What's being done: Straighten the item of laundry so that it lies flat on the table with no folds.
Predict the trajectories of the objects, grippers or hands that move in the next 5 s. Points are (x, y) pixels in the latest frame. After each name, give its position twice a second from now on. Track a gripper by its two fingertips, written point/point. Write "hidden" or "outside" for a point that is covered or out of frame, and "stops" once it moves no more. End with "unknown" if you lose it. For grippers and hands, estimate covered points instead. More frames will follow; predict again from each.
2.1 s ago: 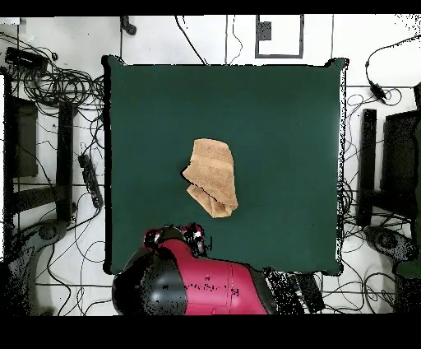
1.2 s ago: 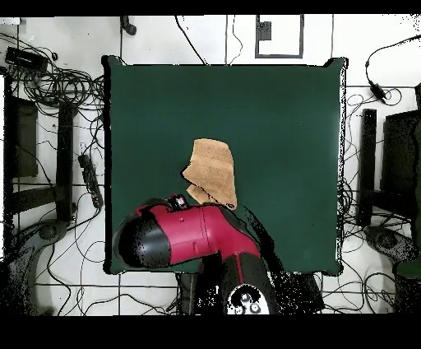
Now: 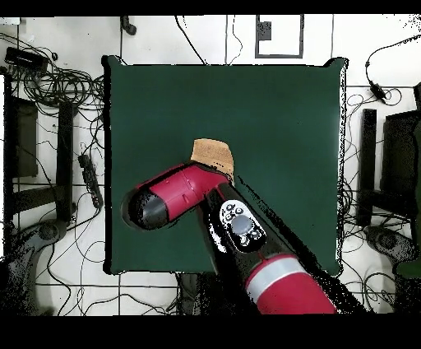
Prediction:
red robot arm gripper: (162, 197)/(177, 190) (159, 184)/(173, 177) (153, 170)/(167, 163) (148, 158)/(162, 151) (144, 146)/(159, 140) (136, 137)/(150, 130) (124, 129)/(138, 123) (112, 124)/(128, 119) (110, 123)/(126, 117) (124, 127)/(139, 121) (136, 137)/(151, 131)

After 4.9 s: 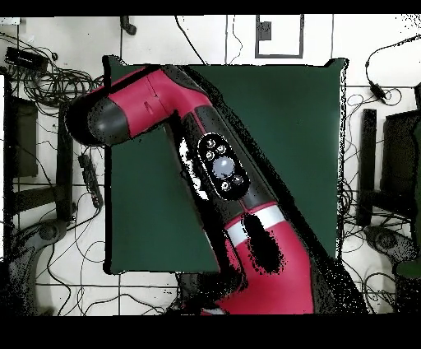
red robot arm gripper: (136, 136)/(151, 129) (136, 145)/(151, 138) (135, 153)/(150, 146) (139, 173)/(154, 165) (143, 189)/(158, 180) (146, 205)/(162, 197) (149, 218)/(165, 210) (153, 228)/(168, 220) (156, 237)/(171, 230) (157, 238)/(172, 231) (157, 227)/(172, 219)

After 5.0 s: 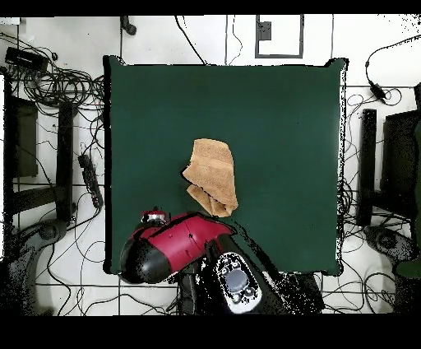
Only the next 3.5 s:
red robot arm gripper: (157, 227)/(172, 219) (155, 209)/(170, 202) (149, 188)/(164, 181) (146, 175)/(161, 168) (146, 170)/(161, 164) (144, 173)/(159, 167) (136, 194)/(151, 188) (126, 218)/(142, 211)

